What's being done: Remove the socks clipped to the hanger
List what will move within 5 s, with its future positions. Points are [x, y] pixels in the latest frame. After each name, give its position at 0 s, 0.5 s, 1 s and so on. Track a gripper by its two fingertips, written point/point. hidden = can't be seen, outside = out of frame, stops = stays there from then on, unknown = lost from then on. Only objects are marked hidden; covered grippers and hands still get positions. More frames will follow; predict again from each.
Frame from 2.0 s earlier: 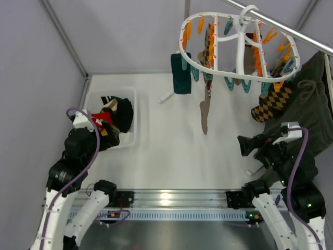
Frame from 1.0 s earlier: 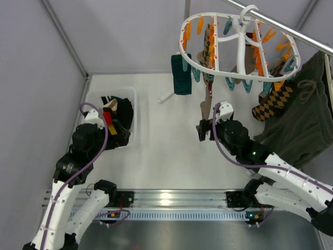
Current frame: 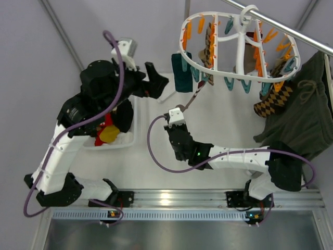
brown sock with striped cuff: [187, 104] [185, 104] [185, 104] [184, 104] [184, 103] [180, 110] [186, 136] [186, 143] [176, 142] [139, 129] [121, 122]
dark teal sock: [183, 73] [181, 72] [181, 72] [180, 70] [180, 67] [181, 66] [181, 65] [179, 73] [180, 78] [184, 82] [186, 86]
tan argyle sock: [208, 54] [210, 54] [210, 54] [210, 55] [212, 54] [212, 54] [214, 53] [210, 57] [203, 61] [201, 59] [198, 63]
brown sock with striped cuff: [247, 57] [248, 60] [248, 60] [248, 61] [249, 60] [249, 61] [252, 61] [248, 62] [242, 63] [238, 60] [235, 59]
dark brown argyle sock: [275, 94] [271, 100] [272, 99] [271, 99] [270, 99] [270, 99] [269, 101] [273, 99] [273, 98] [276, 92] [274, 94]
robot's left gripper: [145, 75]/[167, 80] [187, 75]/[207, 84] [191, 74]/[205, 80] [191, 72]/[205, 77] [197, 69]/[207, 73] [198, 68]/[204, 71] [197, 67]/[204, 70] [187, 72]/[204, 78] [125, 95]/[150, 94] [96, 118]/[120, 114] [81, 129]/[102, 122]
robot's right gripper: [175, 118]/[175, 118] [170, 119]/[170, 119] [169, 120]/[169, 120] [167, 120]/[167, 120] [167, 120]/[167, 120] [171, 126]/[172, 126] [179, 137]/[179, 137] [184, 138]/[185, 138] [176, 135]/[176, 134] [134, 122]/[134, 121] [100, 117]/[107, 104]

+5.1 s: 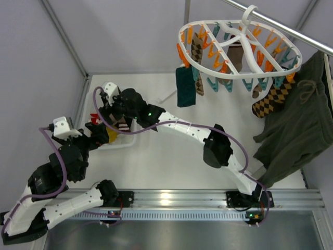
dark teal sock: [186, 87] [187, 89] [185, 86] [185, 85] [187, 85] [205, 103] [224, 116] [235, 124] [238, 128] [237, 128] [236, 131]
tan argyle sock: [197, 64] [199, 61] [198, 64] [200, 61] [200, 61] [198, 61] [192, 84] [193, 91] [189, 89] [195, 87] [190, 88]
brown sock with striped cuff: [234, 58] [236, 57] [235, 59] [237, 59] [237, 62] [236, 59] [210, 60] [203, 59] [205, 57] [209, 58] [202, 56]
white clip hanger: [240, 50] [240, 50] [240, 50] [240, 49] [240, 50] [244, 51] [244, 52] [245, 52] [247, 51] [248, 51] [243, 50]
dark brown argyle sock: [274, 95] [277, 91] [275, 93] [275, 92] [273, 94] [276, 86] [274, 67] [266, 62] [261, 61] [264, 55] [264, 49]
robot's left gripper: [82, 129]/[103, 122] [110, 127]/[129, 128] [163, 124]/[178, 135] [173, 93]/[185, 105] [191, 94]/[191, 94] [209, 117]/[209, 117] [218, 133]/[218, 133] [230, 133]/[230, 133] [235, 134]/[235, 134] [237, 134]/[237, 134] [239, 137]/[239, 137]
robot's right gripper: [100, 118]/[109, 104] [125, 124]/[137, 106] [179, 151]/[189, 133] [197, 158]/[206, 139] [200, 157]/[209, 138] [218, 131]/[229, 113] [216, 110]/[227, 105] [236, 106]/[250, 105] [240, 100]/[254, 99] [231, 96]/[245, 95] [242, 91]/[246, 91]

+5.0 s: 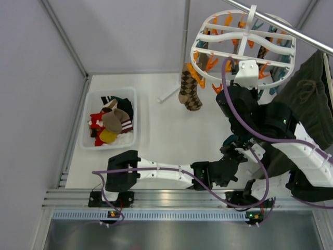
dark teal sock: [237, 129] [194, 137] [132, 109] [104, 112] [99, 113] hidden [96, 112] stops
tan argyle sock: [190, 88] [193, 91] [197, 94] [192, 86] [192, 90] [189, 89] [190, 81] [191, 80] [195, 71] [194, 60] [187, 74]
brown sock with striped cuff: [202, 56] [203, 59] [207, 66] [207, 60] [204, 69] [204, 73] [209, 67] [220, 65] [222, 58] [227, 62] [234, 58]
white clip hanger: [243, 50] [246, 52] [253, 56] [249, 54] [244, 55] [244, 55] [243, 54] stops
dark brown argyle sock: [264, 49] [257, 53] [251, 67] [253, 64] [260, 69] [265, 76] [270, 75] [265, 88] [272, 82] [271, 91] [271, 93]
robot's left gripper: [239, 136]/[239, 136] [188, 131]/[188, 131] [127, 112]/[127, 112] [97, 104]/[100, 101] [105, 104]/[121, 94] [158, 90]/[169, 99] [174, 88]/[184, 97] [175, 77]/[186, 86] [185, 68]/[193, 76] [193, 67]/[193, 67] [187, 82]/[187, 82]
robot's right gripper: [242, 91]/[246, 91] [234, 99]/[251, 98] [228, 109]/[254, 105] [233, 124]/[255, 117] [237, 128]/[257, 120] [238, 136]/[254, 124] [232, 143]/[246, 128] [218, 147]/[231, 130] [215, 146]/[229, 127] [211, 146]/[225, 127] [224, 142]/[238, 124]

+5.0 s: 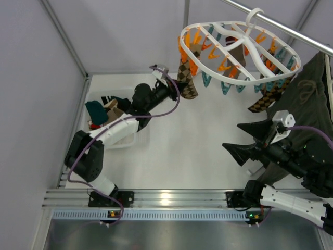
tan argyle sock: [187, 74] [173, 89] [184, 98] [215, 116] [237, 118] [254, 119] hidden hidden hidden hidden hidden
brown sock with striped cuff: [234, 58] [191, 80] [195, 86] [197, 89] [200, 89] [202, 90] [206, 99] [209, 103] [207, 98] [209, 104] [211, 106]
white clip hanger: [240, 54] [252, 58] [249, 54] [260, 57] [264, 54] [266, 50] [259, 51] [260, 50] stops
dark brown argyle sock: [271, 93] [259, 77] [224, 52] [252, 69] [237, 61] [217, 55] [192, 72] [204, 66] [195, 67] [196, 75] [200, 74]
robot's left gripper: [187, 82]/[187, 82] [168, 97]/[168, 97] [176, 109]/[176, 109] [216, 132]/[216, 132] [236, 129]/[236, 129] [260, 131]/[260, 131] [253, 126]/[253, 126] [259, 126]/[259, 126] [269, 128]/[269, 128] [279, 133]/[279, 133] [284, 137]/[284, 137]
robot's right gripper: [224, 142]/[238, 124] [246, 131]/[262, 115] [242, 116]/[261, 104] [244, 114]/[263, 104] [236, 120]/[254, 107] [247, 117]/[267, 106] [237, 103]/[258, 100] [243, 98]/[264, 98] [257, 93]/[278, 97] [267, 98]/[290, 101] [270, 97]/[292, 99]

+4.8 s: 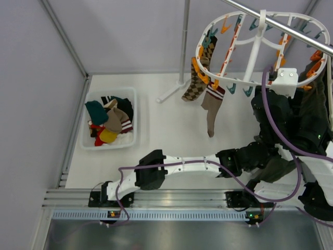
tan argyle sock: hidden hidden [284, 122] hidden [261, 120] [238, 123] [223, 118] [218, 120] stops
brown sock with striped cuff: [212, 107] [209, 104] [217, 108] [215, 111] [212, 106] [207, 97] [206, 93] [205, 93] [204, 91] stops
white clip hanger: [263, 50] [260, 50] [263, 50] [262, 51] [262, 53] [265, 55] [268, 56] stops
dark brown argyle sock: [200, 73] [200, 74] [198, 76] [201, 78] [198, 76] [207, 67] [213, 63] stops
robot's left gripper: [283, 136]/[283, 136] [285, 139]/[285, 139] [281, 143]/[281, 143] [280, 141]/[280, 141] [265, 140]/[265, 140] [230, 131]/[230, 131] [216, 127]/[216, 127] [213, 126]/[213, 126] [209, 121]/[209, 121] [209, 122]/[209, 122] [209, 124]/[209, 124]
robot's right gripper: [268, 98]/[290, 100] [268, 95]/[288, 96] [271, 94]/[290, 94] [273, 95]/[291, 96] [255, 98]/[279, 97] [234, 105]/[257, 99] [230, 107]/[249, 103] [239, 99]/[256, 99] [235, 98]/[245, 100] [238, 91]/[246, 94] [237, 88]/[245, 90]

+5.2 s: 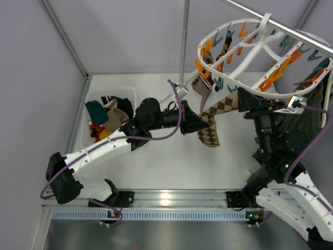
tan argyle sock: [216, 119] [214, 121] [199, 130] [160, 116] [120, 111] [111, 120] stops
brown sock with striped cuff: [203, 90] [204, 90] [203, 92] [202, 94] [203, 94] [202, 91] [204, 93] [203, 92] [206, 94] [208, 98] [203, 97]
robot's left gripper: [209, 124]/[209, 124] [209, 124]/[209, 124] [202, 127]/[202, 127] [157, 108]/[157, 108] [111, 96]/[112, 95] [107, 105]/[123, 97] [167, 101]/[180, 113] [191, 102]/[205, 115] [190, 87]/[203, 100] [206, 86]/[215, 100] [208, 97]/[208, 97]
robot's right gripper: [240, 87]/[247, 88] [242, 86]/[246, 87] [242, 88]/[245, 88] [235, 92]/[250, 95] [223, 110]/[239, 108] [225, 126]/[241, 119] [236, 135]/[251, 125] [236, 139]/[251, 127] [234, 142]/[248, 129] [230, 141]/[244, 128] [226, 141]/[239, 127]

